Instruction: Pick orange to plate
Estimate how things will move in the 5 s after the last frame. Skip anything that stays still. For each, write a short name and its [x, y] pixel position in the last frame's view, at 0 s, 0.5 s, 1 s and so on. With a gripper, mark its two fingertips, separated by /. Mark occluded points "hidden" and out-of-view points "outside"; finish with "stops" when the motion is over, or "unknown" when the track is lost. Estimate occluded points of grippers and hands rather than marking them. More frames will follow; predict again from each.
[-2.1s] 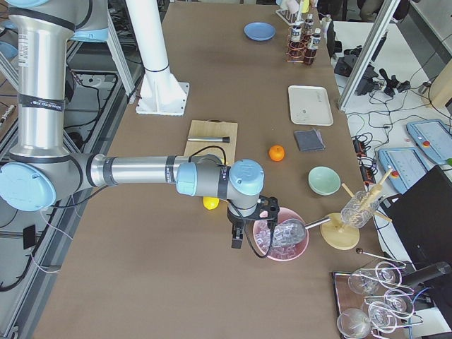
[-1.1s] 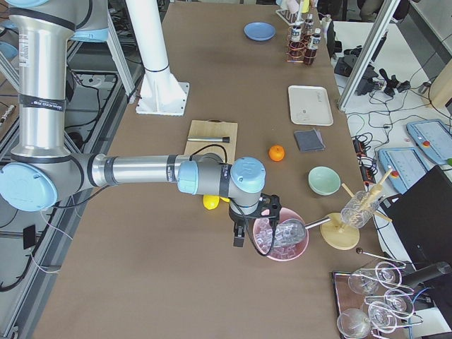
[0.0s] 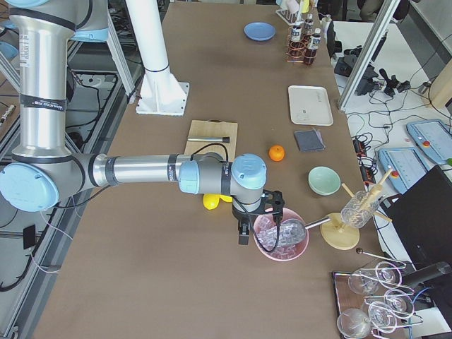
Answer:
blue plate: [259, 31] [259, 31] [259, 31] [259, 31] [259, 31] [259, 31] [259, 31] [258, 32] [258, 37] [260, 50] [262, 63]
robot's left gripper: outside outside outside/[261, 2] [262, 12]/[258, 17] [257, 19]/[253, 23] [258, 22]/[255, 26] [258, 25]/[256, 28] [258, 27]/[256, 29] [260, 26]/[260, 26] [262, 25]/[262, 25] [258, 54]/[258, 55]
robot's right gripper: [244, 214]/[243, 240] [247, 212]/[248, 237] [256, 204]/[258, 228] [261, 189]/[262, 211] [262, 185]/[262, 206] stops

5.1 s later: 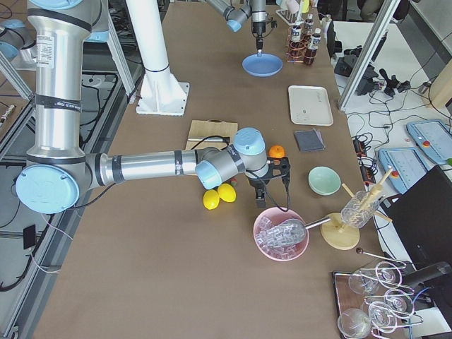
blue plate: [262, 65] [259, 83] [257, 100] stops
orange fruit: [277, 153] [277, 153] [277, 153] [277, 153] [277, 153] [277, 153] [277, 153] [277, 153] [276, 144] [275, 133] [265, 106]
robot's left gripper: [257, 60]/[257, 60] [252, 86]/[252, 86] [252, 86]/[252, 87] [263, 58]/[263, 60] [269, 26]/[267, 29] [267, 10]/[264, 14] stops
robot's right gripper: [263, 184]/[264, 205] [263, 183]/[263, 205] [263, 179]/[263, 200] [271, 158]/[270, 177] [273, 141]/[273, 156] [277, 139]/[278, 153] [276, 144]/[277, 158] [274, 146]/[276, 160] [275, 149]/[276, 160] [274, 130]/[273, 141] [265, 100]/[261, 109]

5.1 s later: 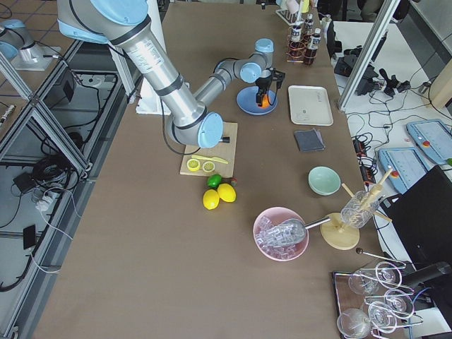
orange fruit: [264, 102] [258, 98] stops
robot's left gripper: [264, 8]/[261, 12] [263, 8]/[260, 11] [263, 7]/[260, 11] [263, 6]/[261, 10] outside/[260, 3] outside outside stops
robot's right gripper: [263, 97]/[260, 106] [257, 92]/[253, 100] [256, 95]/[252, 103] [259, 93]/[255, 103] [271, 100]/[268, 111] [280, 120]/[280, 133] [285, 157]/[288, 173] [274, 213]/[281, 235] [258, 244]/[262, 271] [253, 249]/[255, 276] [256, 245]/[257, 273]

